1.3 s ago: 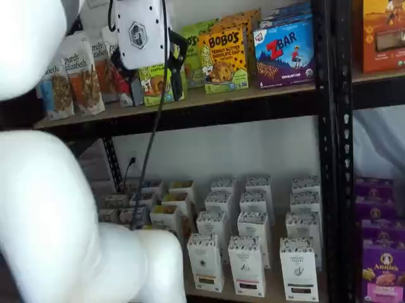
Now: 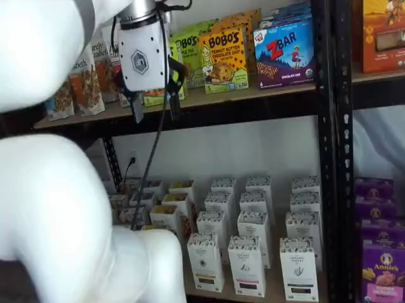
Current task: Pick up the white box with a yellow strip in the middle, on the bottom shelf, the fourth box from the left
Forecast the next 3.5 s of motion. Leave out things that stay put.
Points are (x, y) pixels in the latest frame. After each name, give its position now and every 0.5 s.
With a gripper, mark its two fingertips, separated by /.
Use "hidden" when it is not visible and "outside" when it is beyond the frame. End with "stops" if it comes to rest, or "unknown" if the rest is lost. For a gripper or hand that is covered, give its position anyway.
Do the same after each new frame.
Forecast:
gripper: (140, 116)/(175, 113) (147, 134)/(180, 130) (157, 158)/(187, 152) (161, 175)/(189, 171) (165, 186)/(191, 184) (169, 200)/(194, 199) (168, 220)/(192, 219) (173, 228)/(196, 227)

